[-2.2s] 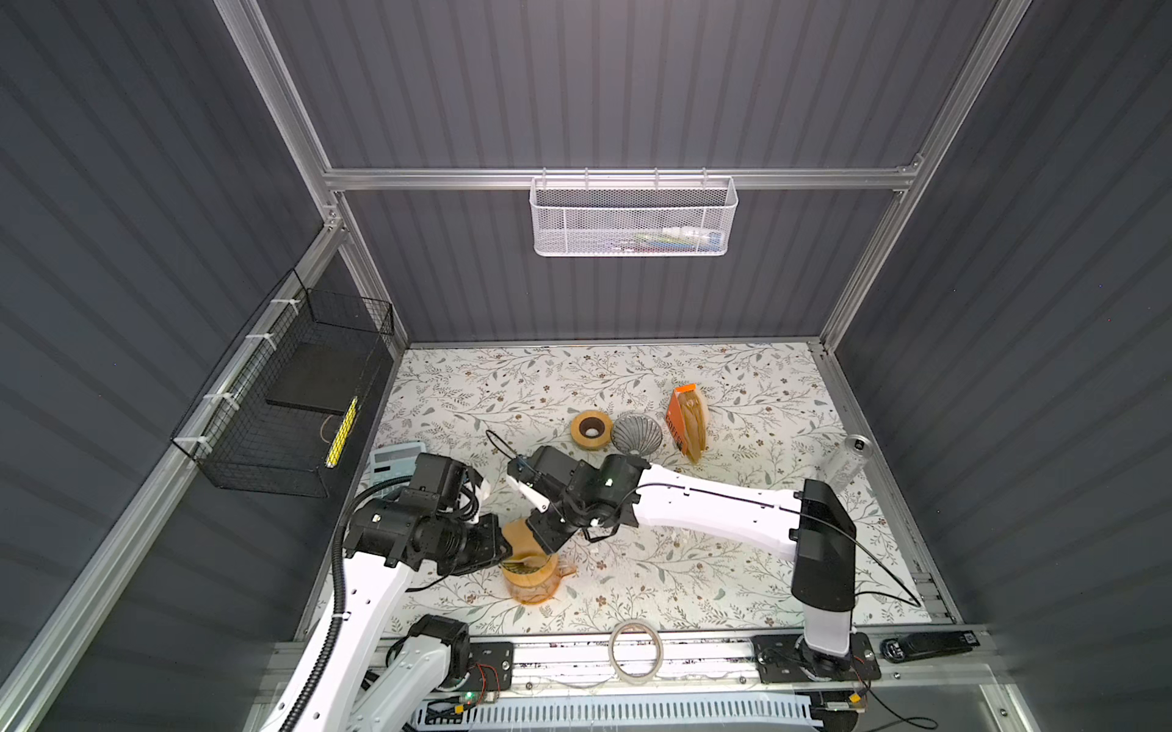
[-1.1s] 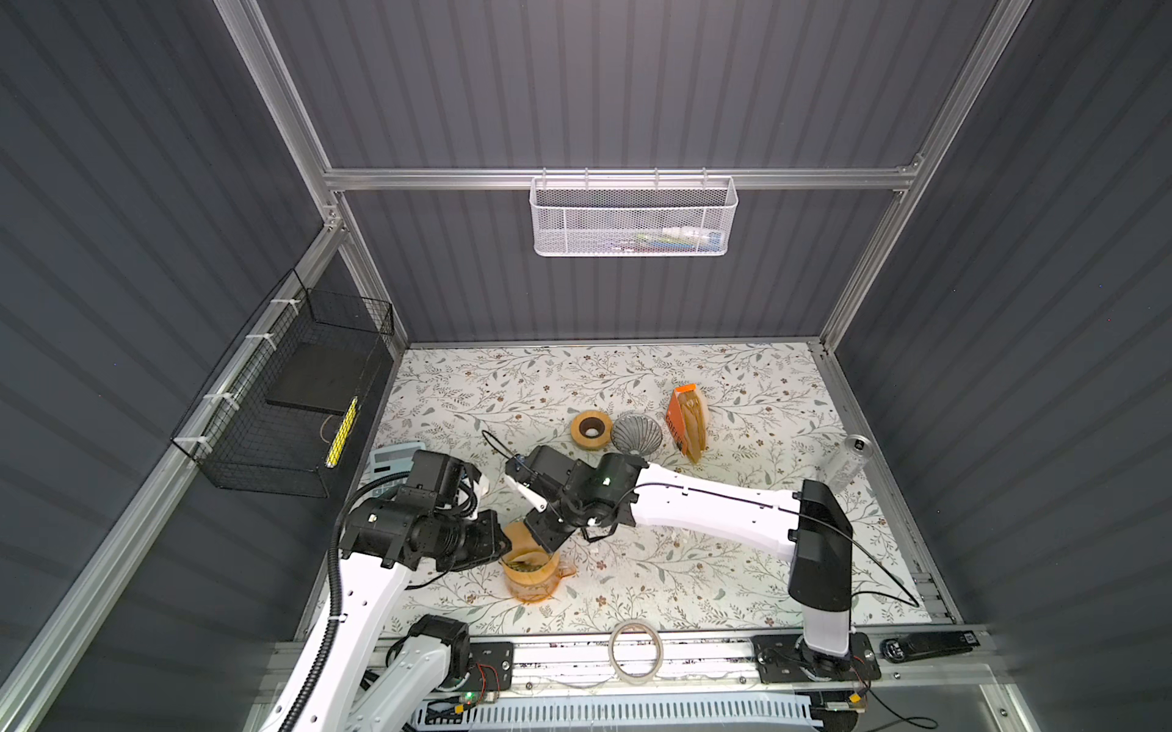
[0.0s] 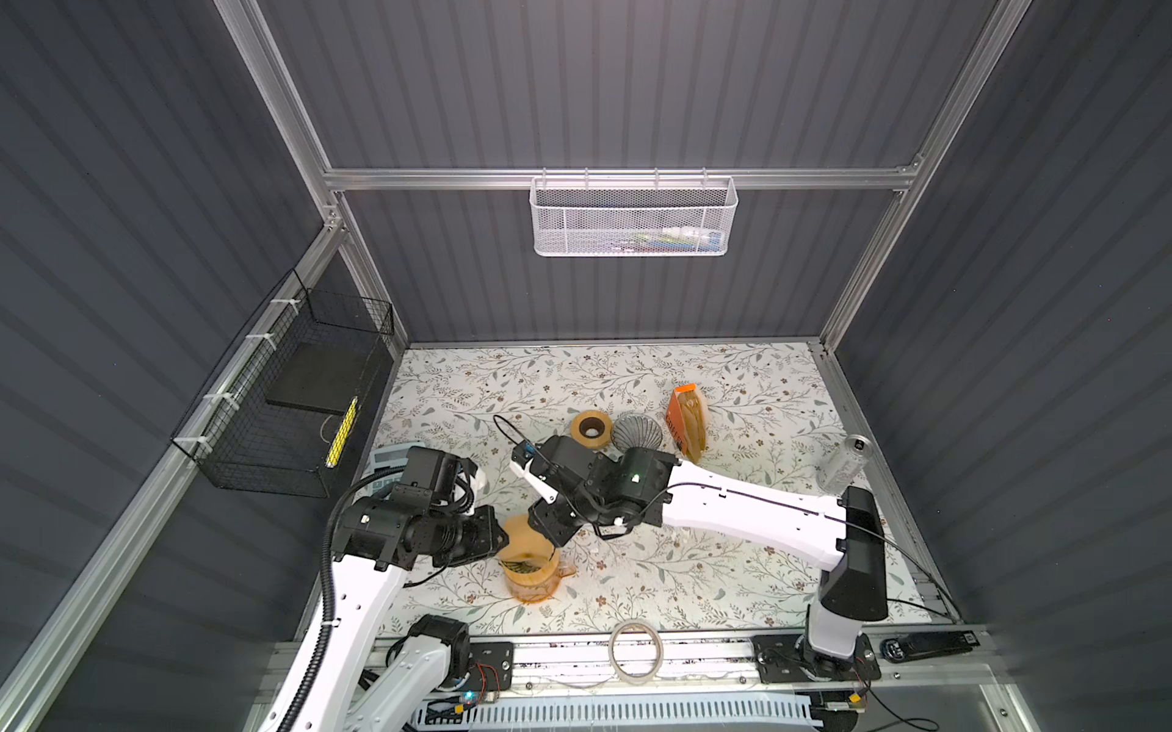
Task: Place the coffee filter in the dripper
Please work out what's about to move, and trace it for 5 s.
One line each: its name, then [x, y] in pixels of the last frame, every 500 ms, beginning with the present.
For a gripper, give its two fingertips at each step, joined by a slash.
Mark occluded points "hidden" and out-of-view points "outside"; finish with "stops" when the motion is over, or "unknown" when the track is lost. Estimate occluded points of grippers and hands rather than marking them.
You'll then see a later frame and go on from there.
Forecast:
frosted glass carafe: hidden [566, 483] [566, 483] [567, 481] [569, 475] [576, 481] [595, 518] [618, 547] [639, 565] stops
robot's left gripper: [498, 543]/[507, 540] [496, 512]/[508, 508] [517, 455]/[529, 450] [522, 450]/[533, 445] [521, 450]/[531, 446] stops
robot's right gripper: [530, 526]/[545, 512] [573, 494]/[586, 485] [593, 503]/[608, 491] [589, 500]/[601, 489] [585, 492]/[590, 487] [588, 495]/[593, 491] [608, 528]/[613, 523] [649, 572]/[655, 566] [663, 581]/[668, 576] [660, 583]/[669, 576] [671, 587]/[687, 575]

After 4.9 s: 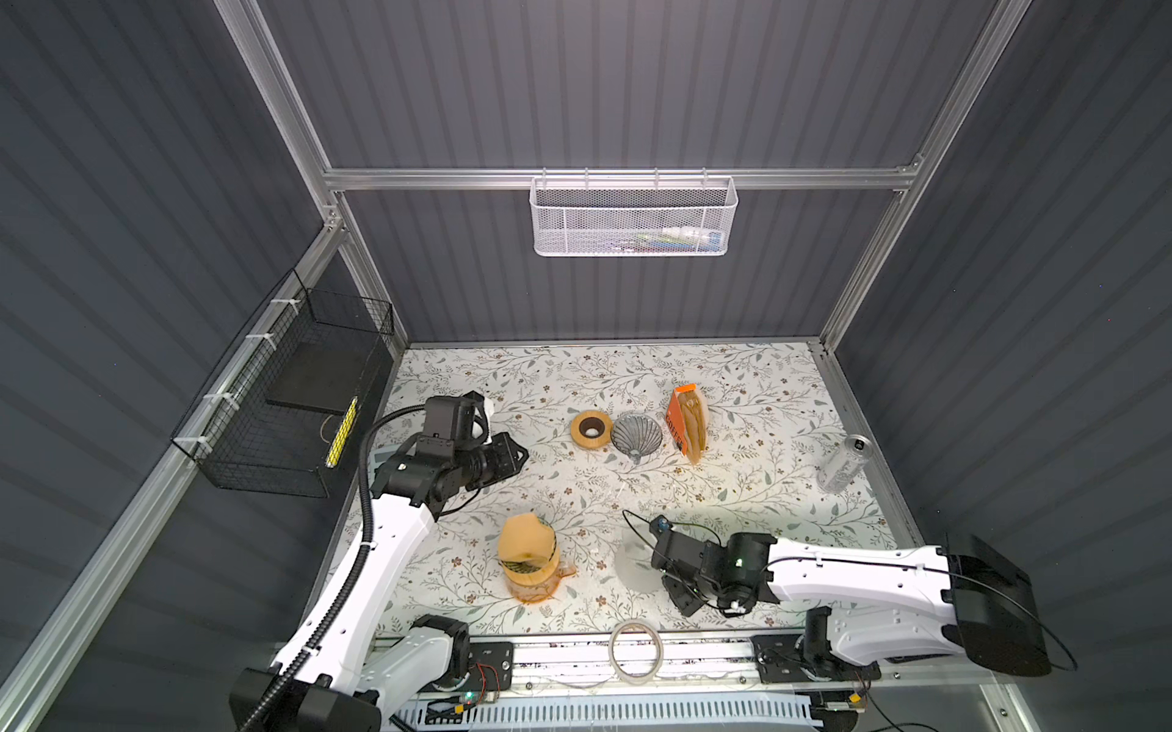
robot's left gripper: [517, 458]/[526, 453] [517, 458]/[526, 454] [517, 460]/[527, 456] [521, 448]/[538, 441] [546, 406]/[565, 400] [565, 422]/[586, 420] [566, 432]/[584, 430] [569, 433]/[587, 432] [576, 432]/[588, 431] [569, 432]/[582, 431] [553, 414]/[567, 413]
robot's right gripper: [669, 589]/[685, 576] [677, 575]/[694, 564] [681, 569]/[699, 558] [680, 530]/[703, 520] [675, 484]/[698, 478] stops

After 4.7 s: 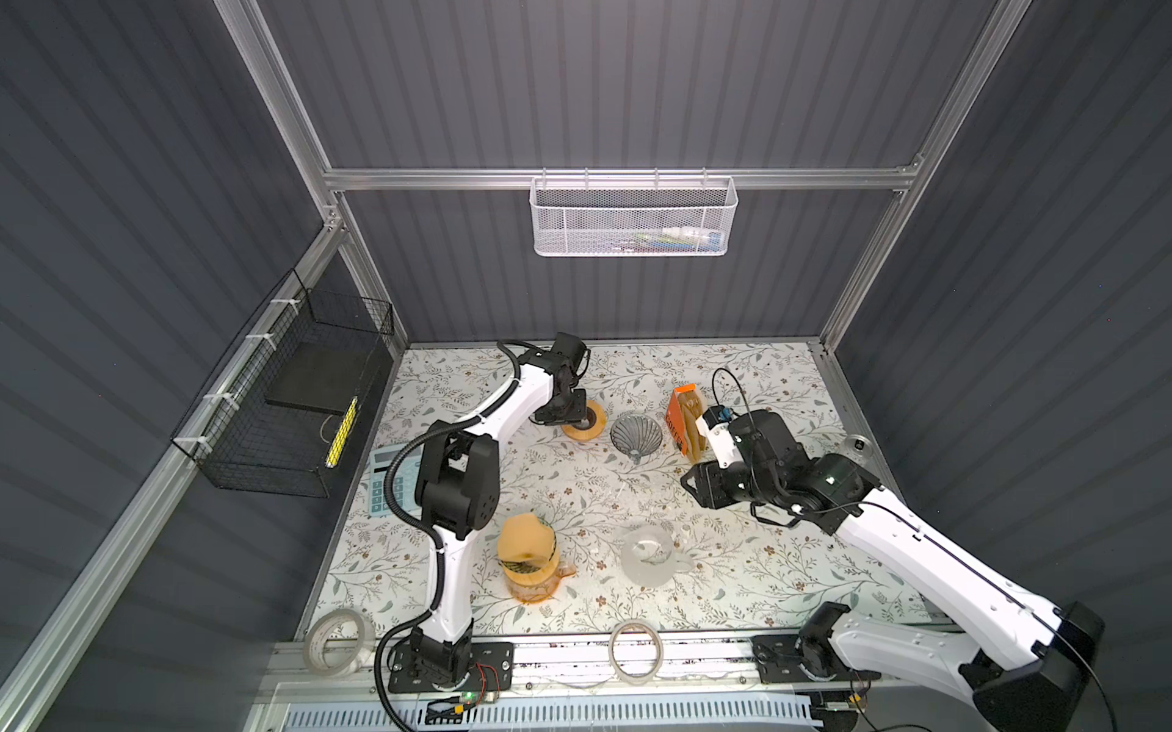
wooden dripper ring: [584, 419] [571, 406] [596, 422] [641, 472] [656, 511] [655, 530] [654, 538] stops
robot's left gripper: [563, 422]/[576, 421] [547, 410]/[562, 409] [571, 420]/[586, 420] [622, 466]/[636, 470] [632, 504]/[646, 510] [634, 524]/[648, 529] [633, 532]/[648, 537] [630, 533]/[645, 539] [629, 533]/[644, 539] [628, 531]/[646, 539] [625, 515]/[644, 523]
robot's right gripper: [682, 482]/[703, 476] [685, 480]/[705, 475] [691, 471]/[712, 466] [699, 466]/[721, 462] [716, 458]/[740, 455] [715, 465]/[739, 463] [714, 467]/[737, 465] [713, 468]/[736, 467] [712, 469]/[736, 468] [711, 470]/[734, 469] [699, 472]/[722, 472]

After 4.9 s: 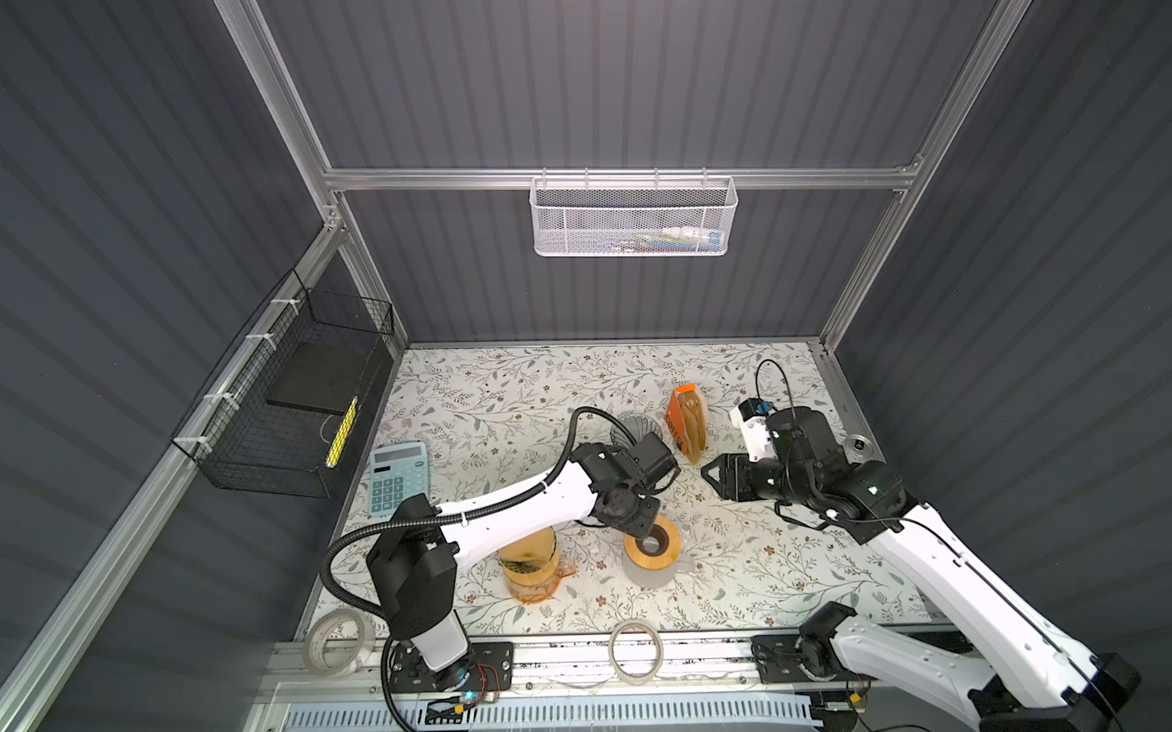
ribbed glass dripper cone: [635, 436] [635, 436] [635, 436] [635, 436] [634, 434] [632, 434] [631, 433] [638, 429] [656, 467] [656, 504] [655, 527]
robot's left gripper: [626, 519]/[645, 527] [604, 481]/[626, 487] [573, 436]/[596, 435] [574, 435]/[597, 434] [569, 436]/[591, 435] [566, 437]/[587, 436] [563, 437]/[584, 436] [553, 441]/[575, 439] [548, 448]/[570, 446] [560, 461]/[580, 460] [595, 485]/[614, 489]
robot's right gripper: [703, 472]/[725, 471] [679, 471]/[700, 471] [653, 451]/[672, 452] [649, 436]/[666, 438] [643, 435]/[655, 437] [644, 435]/[650, 436] [644, 435]/[646, 436] [657, 424]/[659, 424] [675, 470]/[677, 470] [673, 515]/[675, 515] [674, 520]/[676, 520]

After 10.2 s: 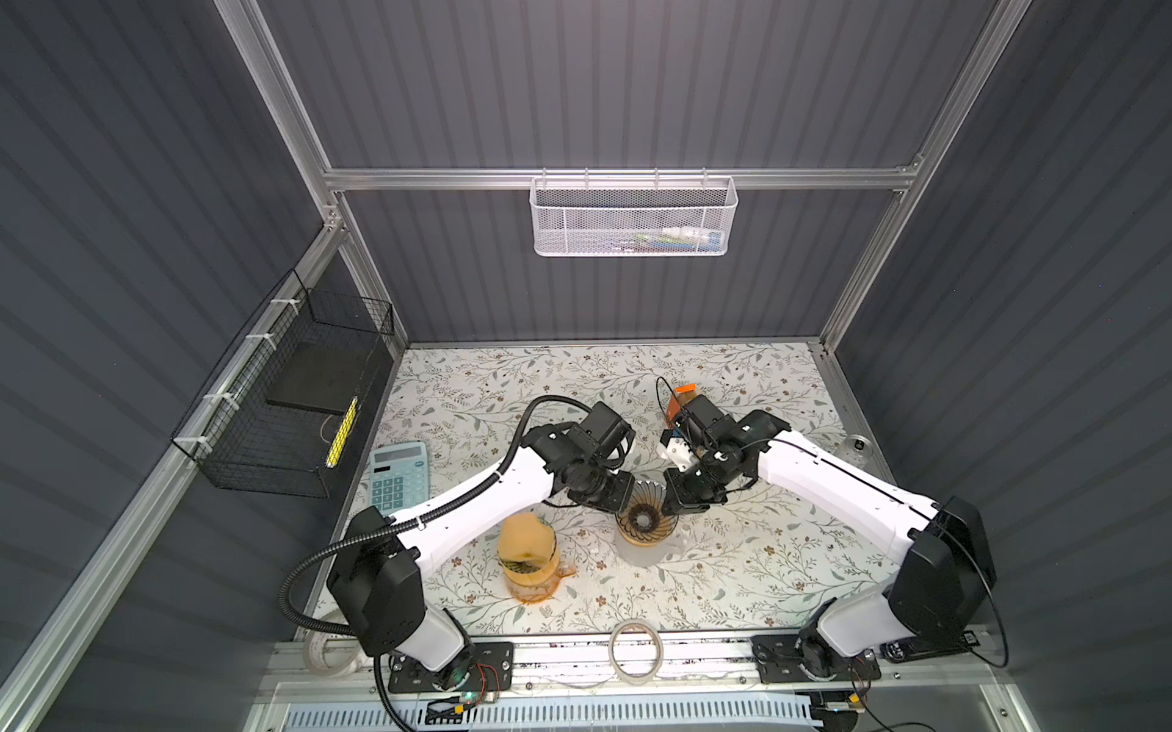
robot's left gripper: [624, 508]/[626, 509] [624, 506]/[627, 507] [624, 506]/[627, 507] [624, 505]/[627, 506] [623, 503]/[626, 504] [616, 509]/[628, 513] [617, 505]/[633, 511] [616, 496]/[633, 503] [614, 478]/[633, 484] [607, 426]/[626, 426] [609, 423]/[628, 422]
robot's right gripper: [664, 514]/[666, 514] [663, 513]/[665, 513] [663, 513]/[665, 513] [662, 513]/[665, 513] [662, 511]/[665, 511] [655, 505]/[660, 505] [650, 496]/[661, 495] [655, 485]/[668, 484] [668, 465]/[682, 464] [692, 442]/[706, 442] [699, 442]/[713, 443]

